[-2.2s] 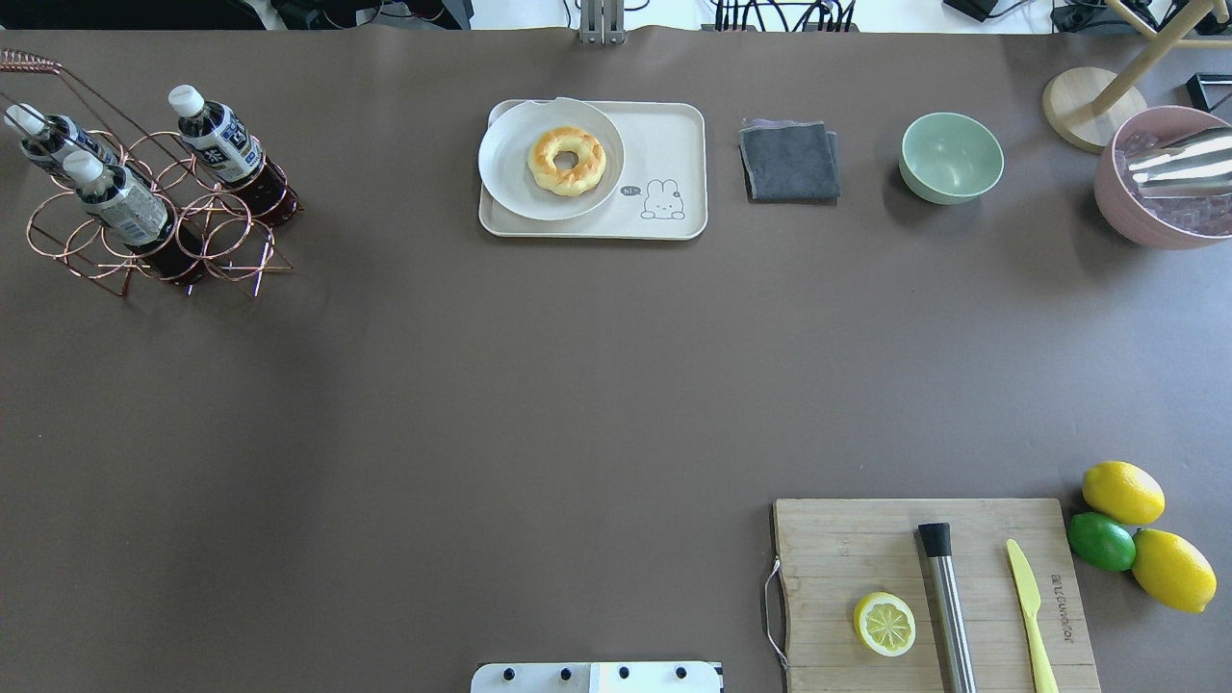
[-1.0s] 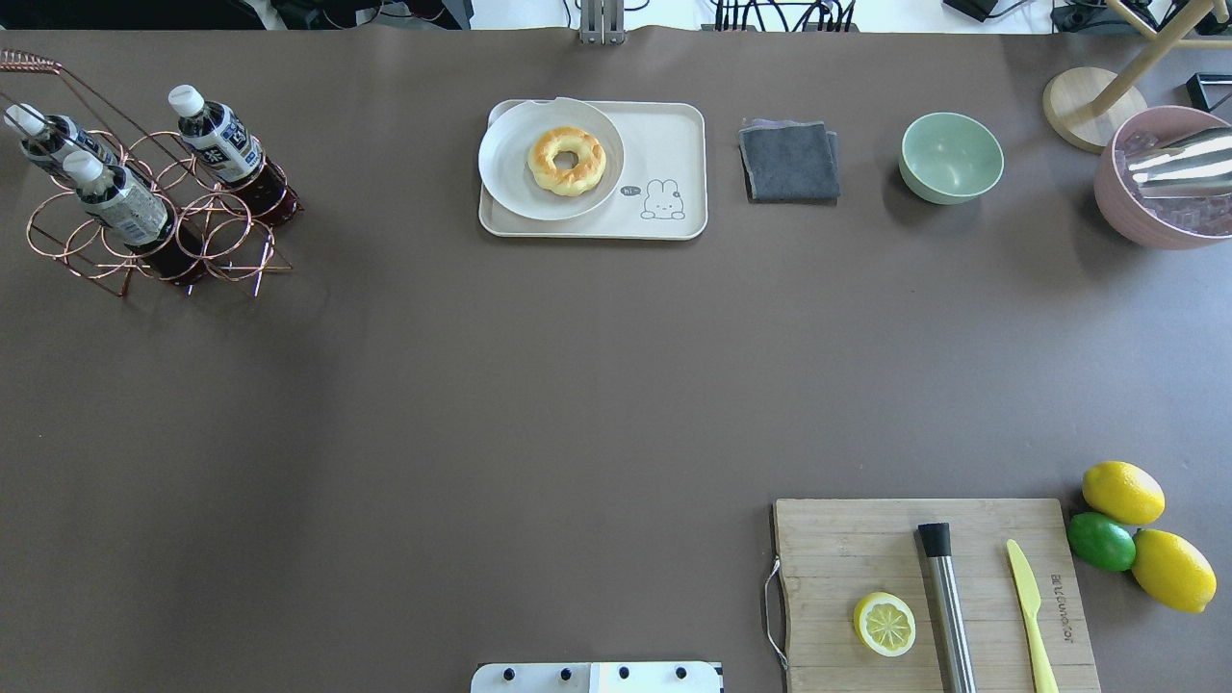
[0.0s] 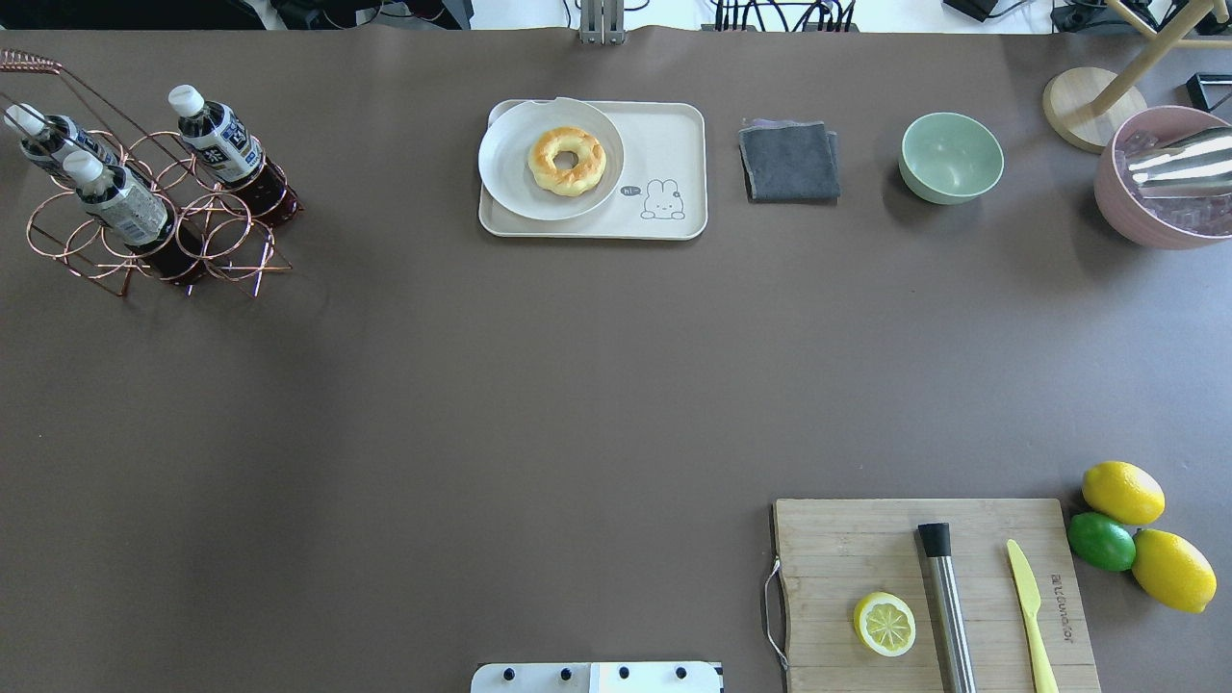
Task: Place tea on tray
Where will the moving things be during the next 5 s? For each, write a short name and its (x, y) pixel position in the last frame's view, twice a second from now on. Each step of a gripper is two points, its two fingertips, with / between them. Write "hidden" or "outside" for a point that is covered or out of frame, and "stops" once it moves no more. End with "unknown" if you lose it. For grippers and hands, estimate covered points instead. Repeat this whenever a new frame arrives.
dark tea bottle with white cap: (139, 221) (139, 221) (139, 221) (139, 221) (139, 221) (139, 221) (140, 219) (116, 202) (91, 184) (62, 169) (97, 187)
robot's left gripper: outside outside outside outside/(62, 182) (37, 164)/(118, 173) (53, 170)/(121, 179) (71, 172)/(114, 177) (66, 148)/(95, 151) (21, 113)/(51, 117) outside outside

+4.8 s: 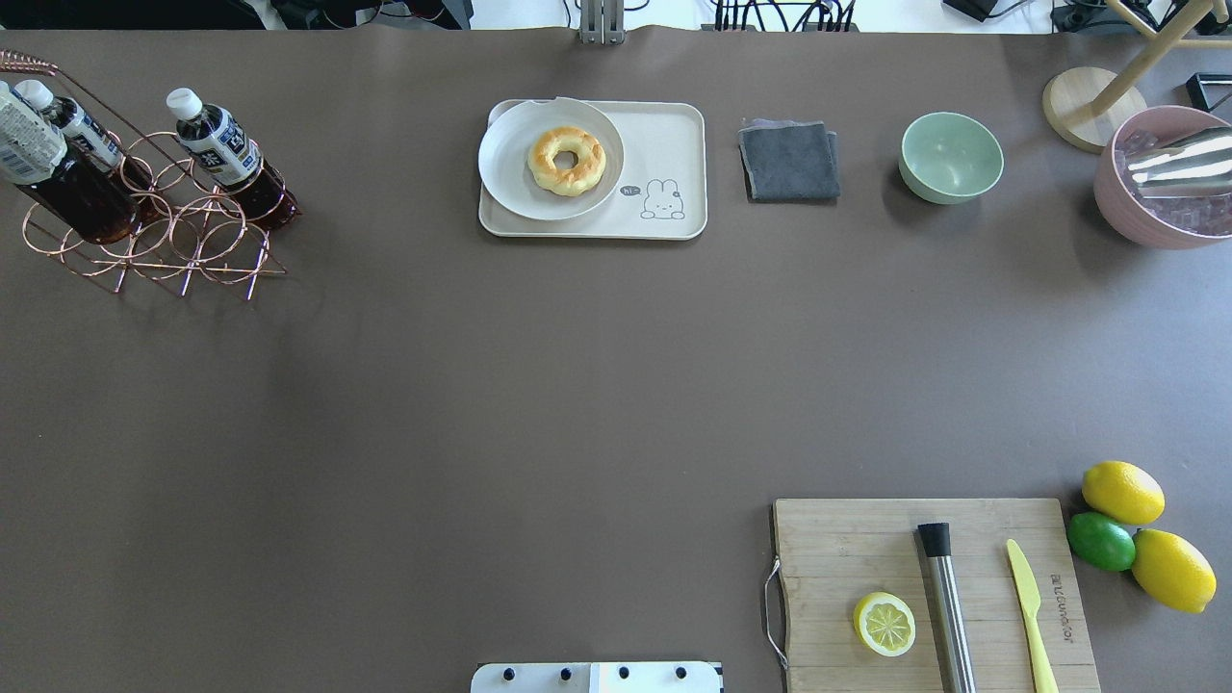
dark tea bottle with white cap: (46, 162) (150, 213) (336, 278) (487, 316) (574, 341) (596, 352) (600, 356) (590, 362) (592, 365) stops
robot's left gripper: outside (16, 133)/(48, 136) (271, 208)/(304, 211) (455, 263)/(488, 265) (549, 283)/(582, 284) (576, 300)/(607, 302) (577, 302)/(608, 304) (565, 308)/(596, 310) (559, 313)/(604, 314) (531, 309)/(614, 308) (401, 242)/(489, 238)
robot's right gripper: outside outside outside outside outside outside outside outside outside outside (1121, 244)/(1191, 247)

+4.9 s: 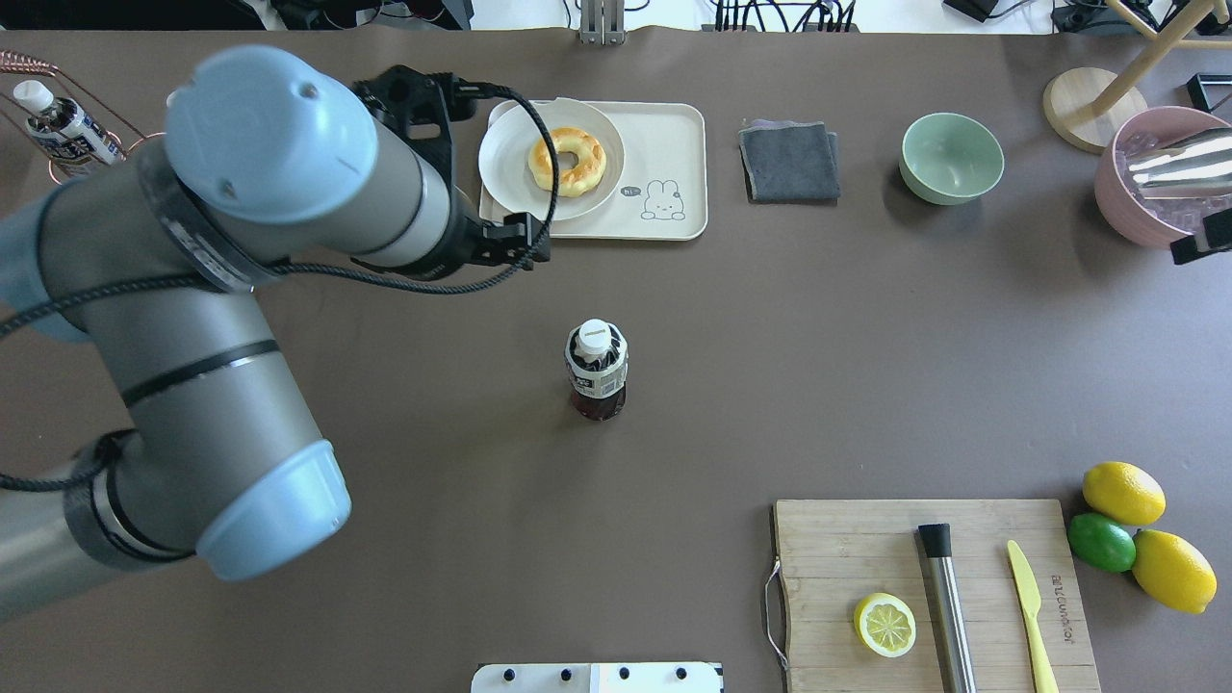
dark tea bottle with white cap: (597, 372) (597, 372) (597, 372) (597, 372) (595, 367) (593, 362) (592, 354) (620, 289) (668, 194) (681, 131) (678, 130)
robot's left gripper: (439, 264)/(525, 259) (266, 204)/(354, 209) (138, 183)/(226, 197) (22, 177)/(113, 198) outside/(65, 201) outside/(55, 205) outside/(54, 207) outside/(21, 207) outside outside outside
robot's right gripper: (1174, 255)/outside (903, 256)/(979, 266) (683, 318)/(767, 335) (577, 336)/(669, 351) (559, 346)/(643, 356) (578, 346)/(616, 348) (572, 332)/(604, 333) (600, 262)/(633, 262) (652, 156)/(684, 154) (670, 93)/(699, 91) (668, 85)/(695, 84)

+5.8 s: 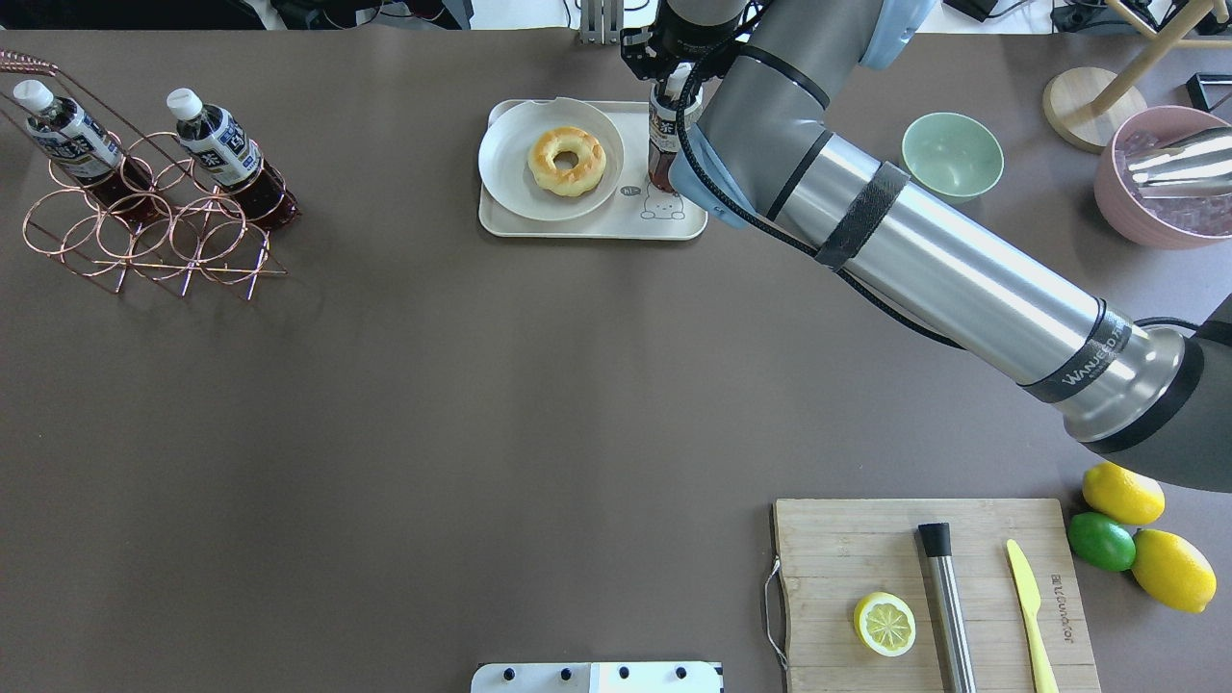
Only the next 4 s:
robot's right gripper: (659, 90)/(688, 90) (644, 68)/(709, 69) (816, 96)/(895, 93) (1151, 186)/(1225, 159) outside outside outside stops

